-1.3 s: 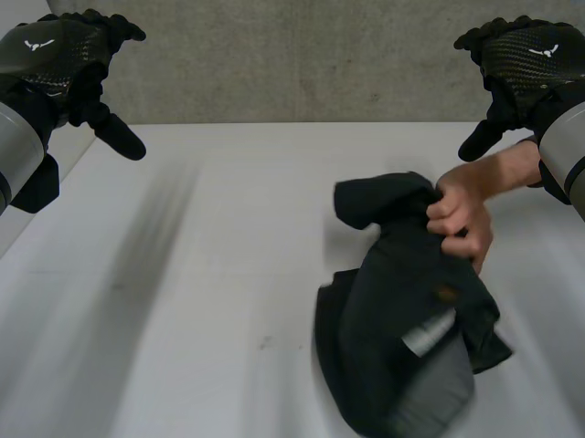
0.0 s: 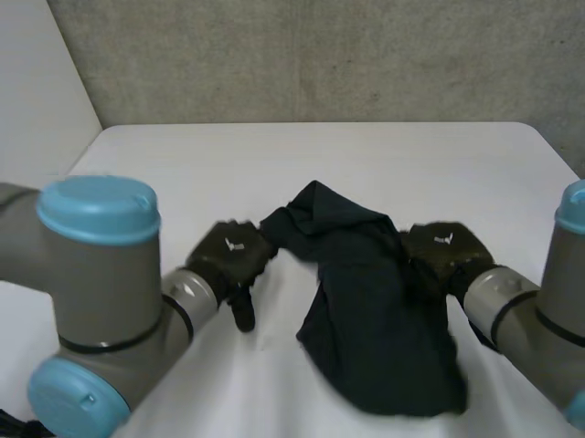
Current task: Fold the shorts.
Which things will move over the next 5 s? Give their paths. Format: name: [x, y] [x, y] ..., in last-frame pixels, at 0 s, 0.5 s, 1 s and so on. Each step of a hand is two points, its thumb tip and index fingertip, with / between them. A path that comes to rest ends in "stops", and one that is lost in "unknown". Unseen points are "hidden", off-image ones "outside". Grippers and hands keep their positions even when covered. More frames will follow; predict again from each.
dark shorts: [375, 305] [384, 286] [381, 255] [349, 251] [327, 264] [327, 264] [263, 236] [199, 209] [153, 191] [184, 212] [215, 233]
left robot hand: [247, 326]/[275, 247] [275, 299]/[306, 237] [278, 265]/[309, 203] [223, 245]/[252, 171] [193, 247]/[219, 174] [214, 284]/[239, 224] [195, 218]/[216, 165] [176, 153]/[193, 106] [165, 104]/[180, 61] [184, 124]/[206, 74] [202, 143]/[232, 88]
right robot hand: [417, 292]/[398, 244] [428, 267]/[412, 223] [446, 219]/[429, 181] [431, 221]/[403, 163] [409, 255]/[374, 180] [410, 282]/[386, 229] [400, 232]/[380, 170] [390, 183]/[374, 110] [378, 157]/[367, 76] [358, 224]/[355, 142] [338, 292]/[343, 208]

